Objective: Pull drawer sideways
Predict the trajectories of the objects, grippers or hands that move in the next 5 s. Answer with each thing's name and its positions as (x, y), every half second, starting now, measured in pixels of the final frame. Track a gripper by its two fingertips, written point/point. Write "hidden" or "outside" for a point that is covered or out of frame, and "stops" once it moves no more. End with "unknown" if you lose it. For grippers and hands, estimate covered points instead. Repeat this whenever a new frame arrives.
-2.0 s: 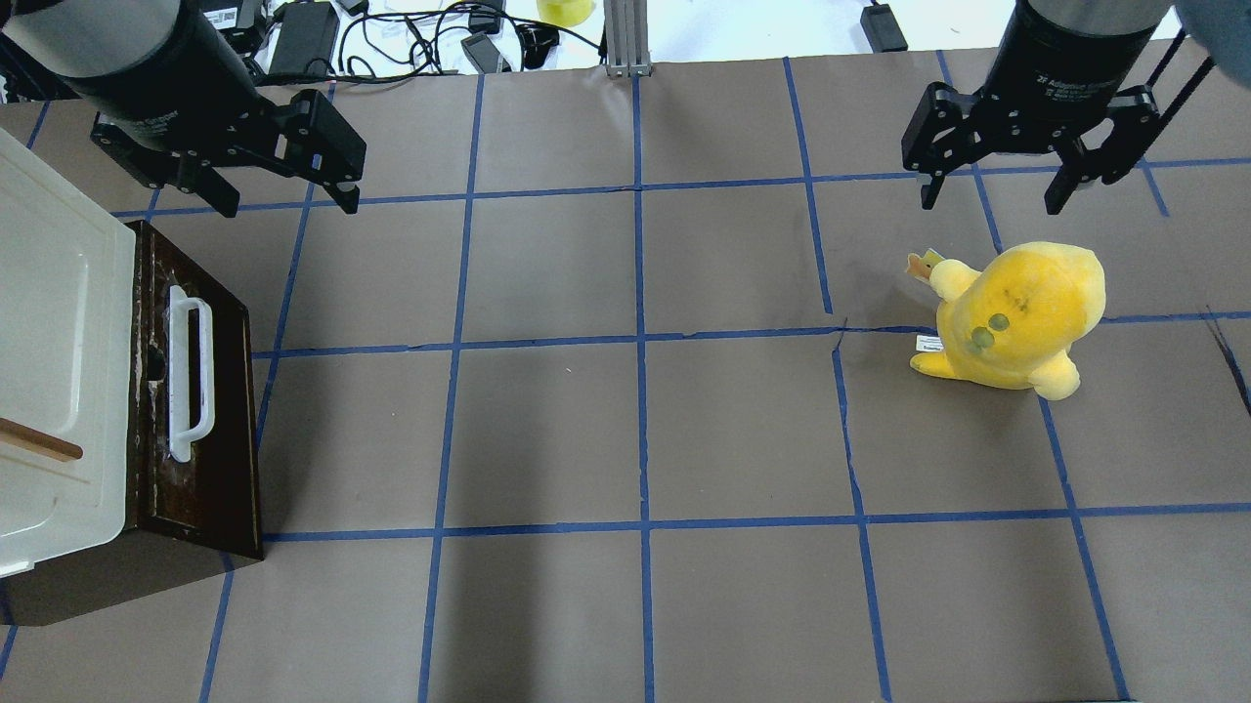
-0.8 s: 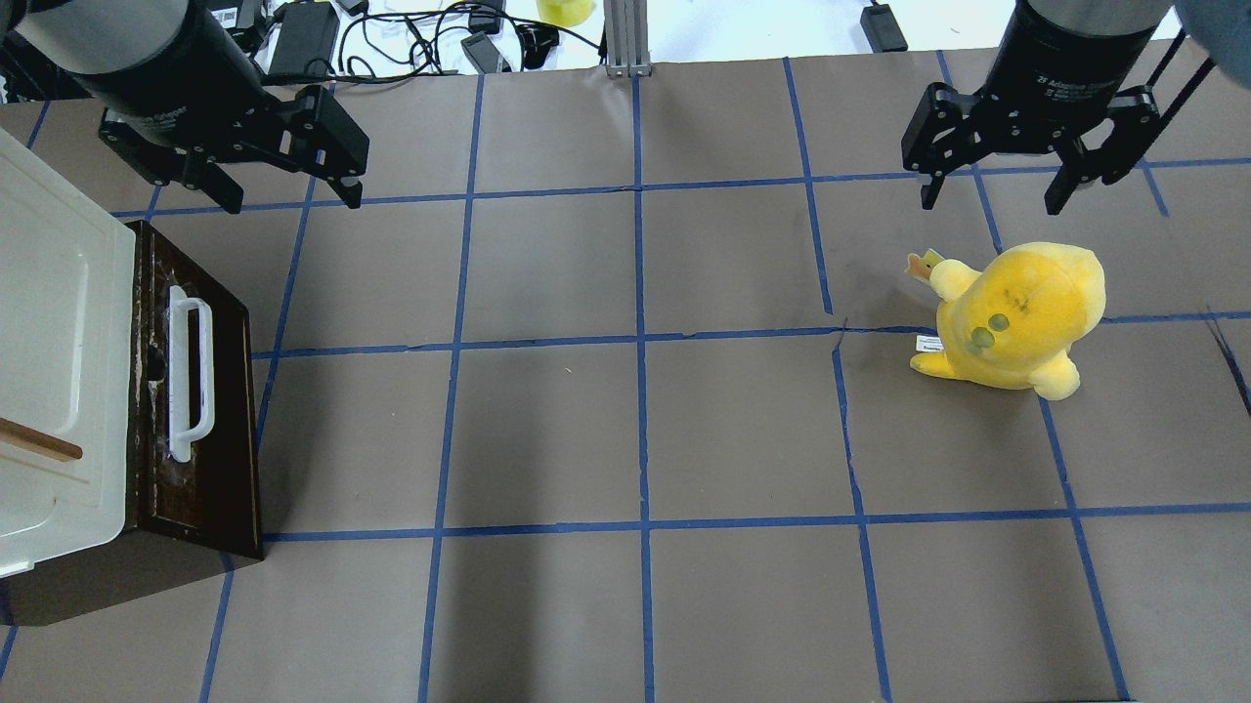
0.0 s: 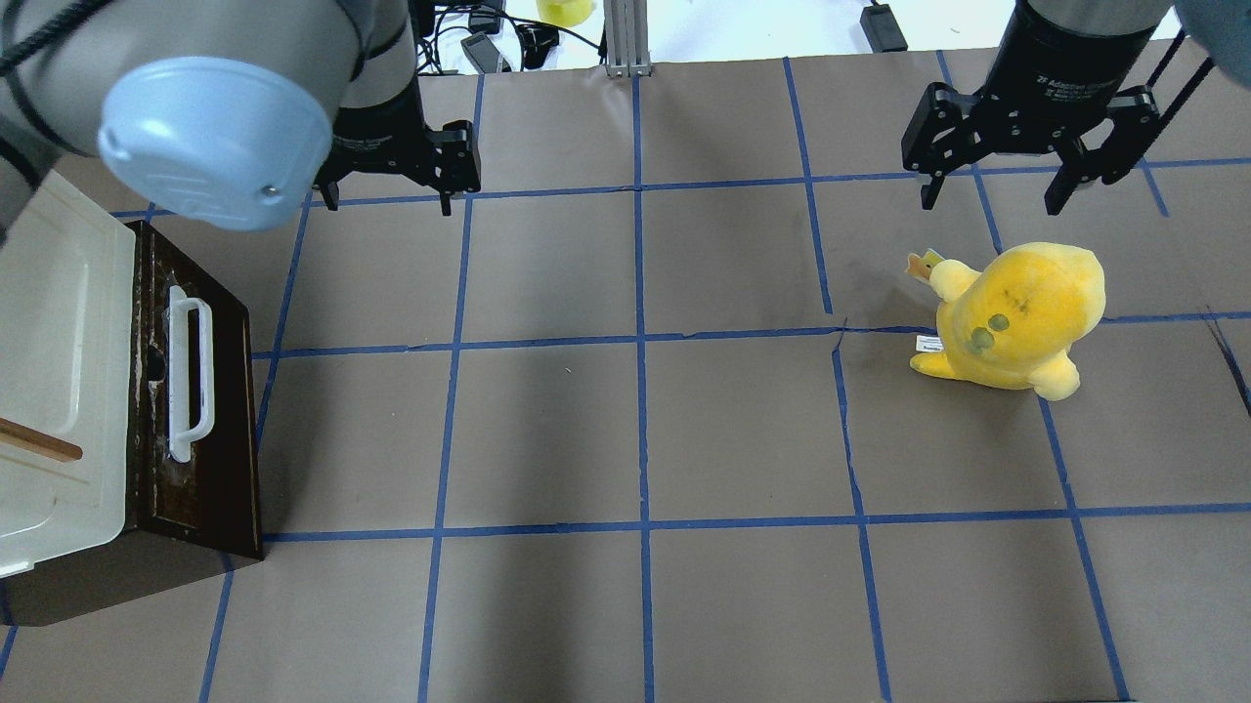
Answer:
robot's left gripper: (338, 203)/(440, 206) (339, 248)/(428, 268) (279, 295)/(358, 319) (224, 323)/(297, 350) (183, 322)/(249, 360) (175, 321)/(235, 362) (163, 330)/(219, 367) (157, 338)/(210, 372) (167, 341)/(213, 370) (171, 349)/(205, 370) (175, 353)/(199, 367)

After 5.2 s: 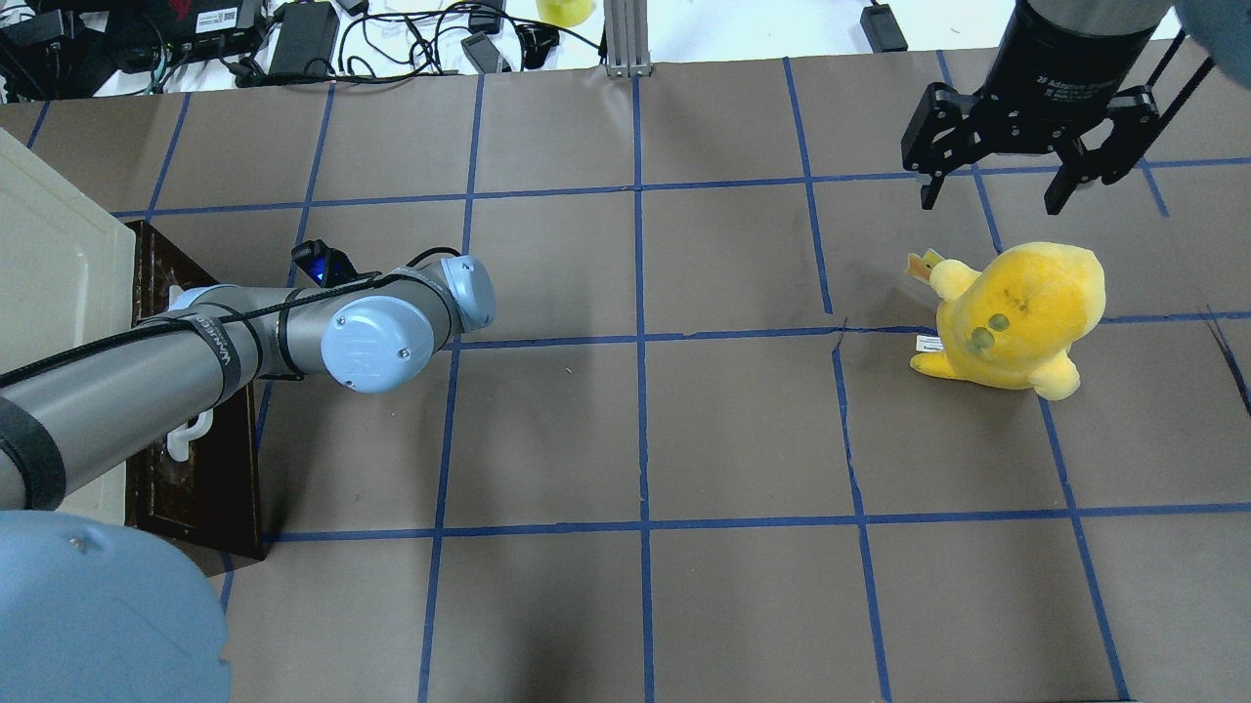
dark wooden drawer with white handle: (115, 385) (121, 383) (126, 381) (136, 379) (152, 377) (172, 374) (192, 372) (204, 371) (211, 370) (219, 369) (224, 370)
robot's left gripper: (178, 354)/(196, 365) (182, 356)/(195, 363) (188, 353)/(201, 361) (202, 346)/(214, 354) (216, 341)/(228, 349) (235, 334)/(247, 342) (263, 328)/(275, 336) (276, 326)/(288, 333) (284, 322)/(296, 329) stops

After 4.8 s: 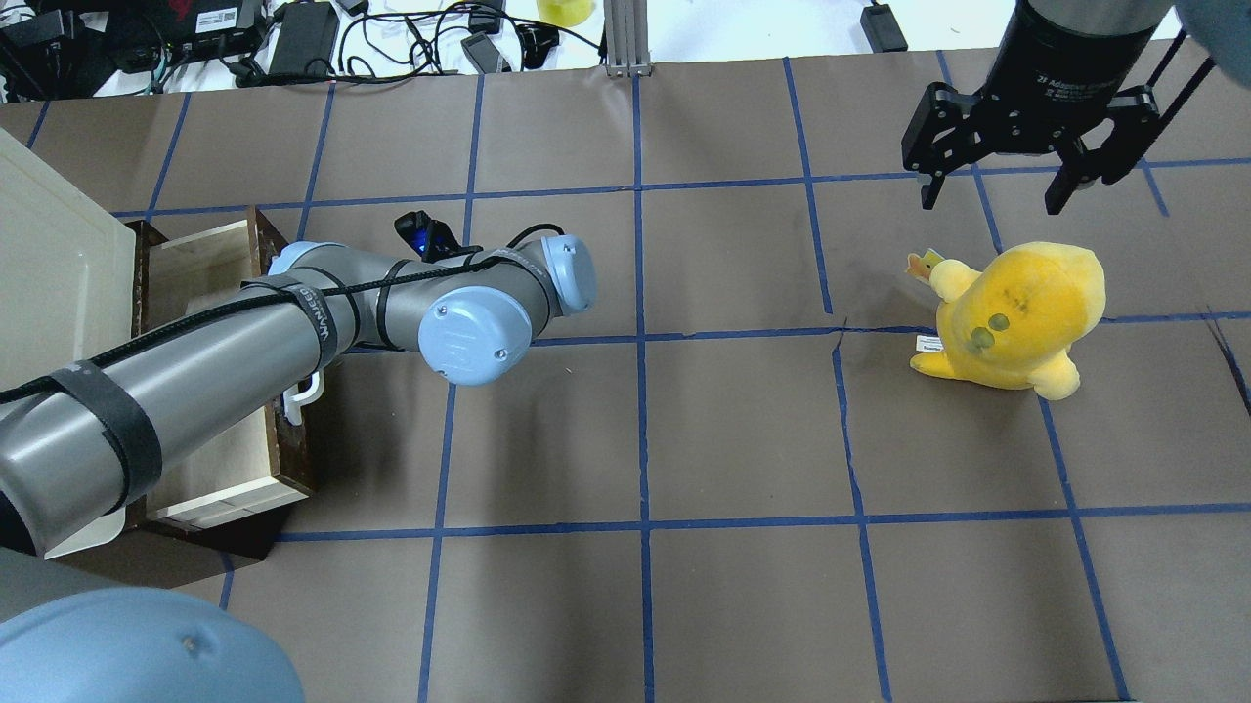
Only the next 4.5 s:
robot's left gripper: (289, 321)/(301, 329) (296, 322)/(308, 329) (289, 320)/(309, 333) (283, 302)/(326, 328) (328, 270)/(381, 299) (361, 235)/(430, 258) (318, 211)/(411, 221) (299, 209)/(404, 214) stops

